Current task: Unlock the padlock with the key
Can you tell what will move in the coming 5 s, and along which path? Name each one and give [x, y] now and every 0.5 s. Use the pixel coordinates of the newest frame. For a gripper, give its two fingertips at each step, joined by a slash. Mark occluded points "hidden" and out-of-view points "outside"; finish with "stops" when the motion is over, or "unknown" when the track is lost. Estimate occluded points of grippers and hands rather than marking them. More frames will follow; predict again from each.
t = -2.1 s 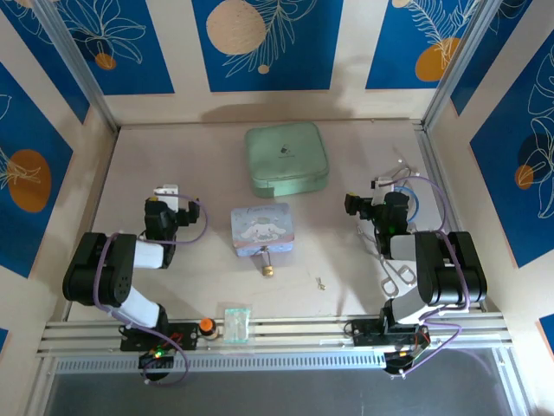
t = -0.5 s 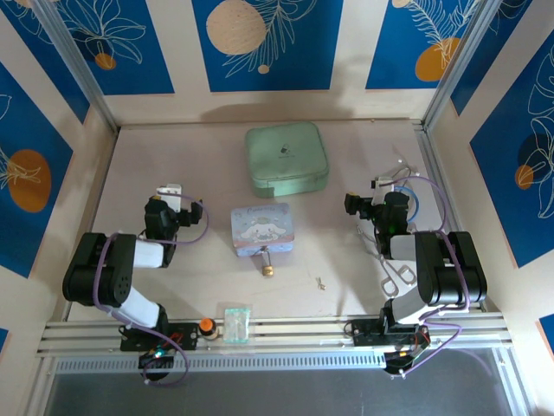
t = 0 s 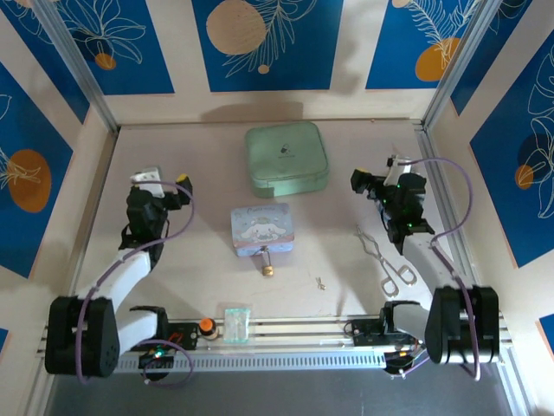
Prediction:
small silver key: [320, 283] [320, 283] [320, 283] [320, 283] [320, 283] [320, 283] [320, 285] hidden hidden hidden [273, 243]
robot's left gripper: [152, 181]/[183, 177] [187, 207]/[209, 195] [238, 233]/[263, 224] [261, 254]/[288, 250] [260, 254]/[287, 250] [259, 255]/[286, 249] [259, 254]/[284, 248] [275, 260]/[290, 243] [275, 256]/[275, 230] [266, 245]/[266, 235] [267, 239]/[267, 239]
robot's right gripper: [360, 171]/[388, 175] [331, 198]/[355, 203] [310, 257]/[334, 257] [320, 282]/[335, 282] [319, 283]/[328, 283] [320, 287]/[326, 286] [322, 282]/[322, 282] [300, 263]/[300, 263] [269, 247]/[269, 247] [268, 246]/[268, 246] [276, 246]/[276, 246]

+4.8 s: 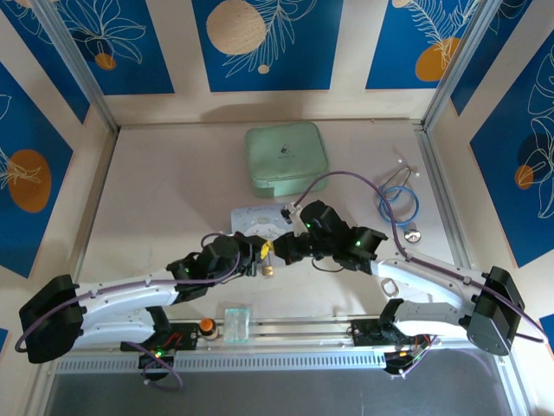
small silver key: [272, 249] [275, 234] [278, 220] [279, 219] [274, 220] [277, 225] [279, 230] [276, 233] [275, 232] [280, 211] [280, 209]
robot's left gripper: [267, 241]/[267, 241] [267, 227]/[267, 226] [271, 205]/[271, 205] [271, 204]/[271, 204] [272, 204]/[272, 204] [273, 205]/[273, 205] [260, 217]/[270, 206] [272, 221]/[279, 216] [278, 219]/[279, 219] [278, 205]/[278, 205] [277, 197]/[277, 197]
robot's right gripper: [274, 246]/[274, 246] [274, 238]/[294, 237] [281, 221]/[286, 224] [281, 219]/[282, 220] [276, 220]/[278, 222] [279, 222]/[279, 222] [284, 231]/[284, 231] [280, 236]/[280, 236] [277, 233]/[277, 234] [282, 212]/[285, 219] [283, 210]/[283, 213]

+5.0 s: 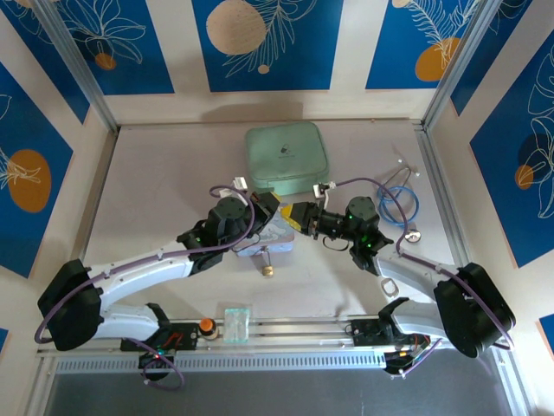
small silver key: [280, 209] [280, 207] [281, 206] [282, 206] [282, 207] [282, 206] [282, 206] [282, 206] [285, 210] [295, 227] [299, 247]
robot's left gripper: [277, 197]/[277, 197] [277, 195]/[277, 195] [277, 194]/[277, 194] [279, 196]/[280, 196] [280, 196]/[280, 196] [279, 196]/[280, 196] [279, 197]/[279, 196] [280, 197]/[280, 197] [270, 203]/[279, 189] [256, 229]/[275, 220] [257, 260]/[273, 256]
robot's right gripper: [283, 210]/[283, 213] [284, 210]/[284, 210] [284, 208]/[284, 212] [285, 205]/[286, 210] [285, 206]/[286, 208] [285, 205]/[286, 209] [284, 205]/[285, 208] [285, 205]/[285, 205] [288, 207]/[288, 207] [300, 228]/[300, 229] [304, 245]/[305, 245]

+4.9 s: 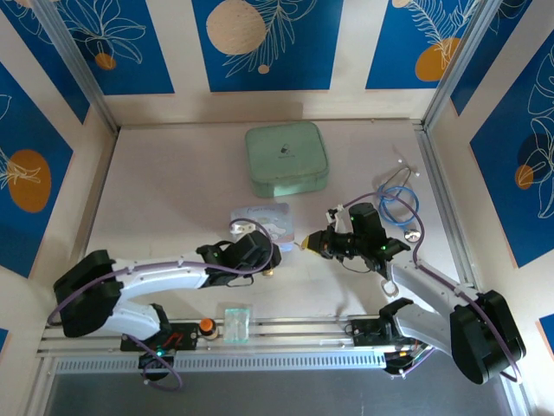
small silver key: [299, 246] [297, 251] [294, 255] [292, 260] [292, 258] [293, 257] [293, 255] [293, 254] [291, 250] stops
brass padlock: [267, 265] [266, 265] [266, 264] [266, 263] [271, 258] [277, 252] [281, 247] [281, 245] [280, 242] stops
light blue cartoon tin box: [262, 229] [262, 229] [261, 228] [261, 228] [262, 224] [264, 220] [266, 217] [264, 215] [263, 214] [267, 213] [268, 215]
robot's left gripper: [259, 257]/[275, 253] [261, 262]/[274, 259] [268, 261]/[271, 261] [265, 256]/[266, 256] [271, 246]/[271, 245] [277, 245]/[277, 244] [280, 243]/[280, 242] [279, 241]/[279, 241] [277, 239]/[277, 238] [281, 236]/[281, 236] [281, 237]/[282, 235]
robot's right gripper: [304, 244]/[305, 244] [303, 249]/[303, 249] [302, 250]/[302, 250] [296, 259]/[296, 259] [292, 257]/[292, 257] [299, 254]/[299, 254] [298, 255]/[298, 255] [297, 252]/[297, 252] [293, 249]/[293, 249] [294, 243]/[294, 243] [293, 244]/[293, 244]

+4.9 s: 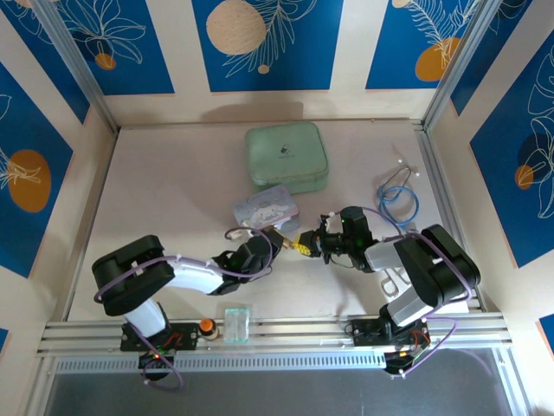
small silver key: [291, 245] [290, 251] [289, 258] [287, 261] [285, 263] stops
brass padlock: [283, 240] [283, 245] [282, 249] [280, 253] stops
robot's left gripper: [281, 236]/[281, 236] [282, 244]/[284, 240] [283, 244]/[285, 243] [280, 249]/[281, 247] [277, 251]/[278, 250] stops
robot's right gripper: [293, 243]/[293, 243] [292, 250]/[292, 250] [292, 250]/[297, 258] [293, 239]/[313, 245] [290, 256]/[308, 251] [284, 267]/[292, 263] [285, 264]/[288, 262] [284, 261]/[287, 259] [283, 263]/[288, 260] [280, 267]/[289, 262] [285, 265]/[286, 264]

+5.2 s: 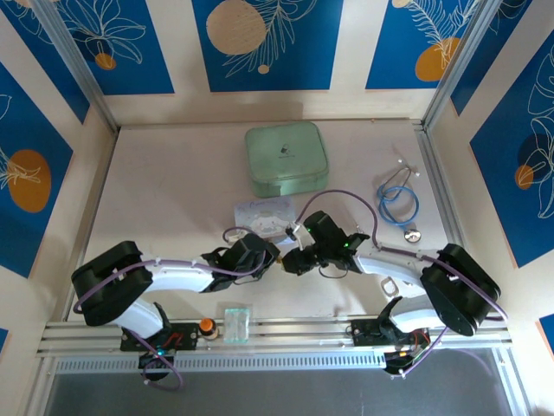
small silver key: [282, 263] [283, 263] [283, 262] [280, 266] [272, 269] [263, 271] [255, 273] hidden hidden hidden hidden
brass padlock: [276, 255] [277, 255] [277, 255] [274, 258] [268, 260] [261, 261] [255, 262] hidden hidden hidden hidden
robot's left gripper: [276, 253]/[277, 251] [277, 252]/[278, 251] [277, 253]/[278, 251] [274, 255]/[275, 254] [267, 259]/[268, 257] [258, 258]/[259, 257] [251, 257]/[254, 257] [246, 259]/[252, 258] [245, 260]/[252, 260] [241, 263]/[249, 264] [242, 263]/[248, 264]
robot's right gripper: [284, 264]/[286, 263] [285, 263]/[290, 262] [285, 262]/[297, 259] [281, 233]/[305, 230] [280, 226]/[300, 224] [277, 224]/[293, 223] stops

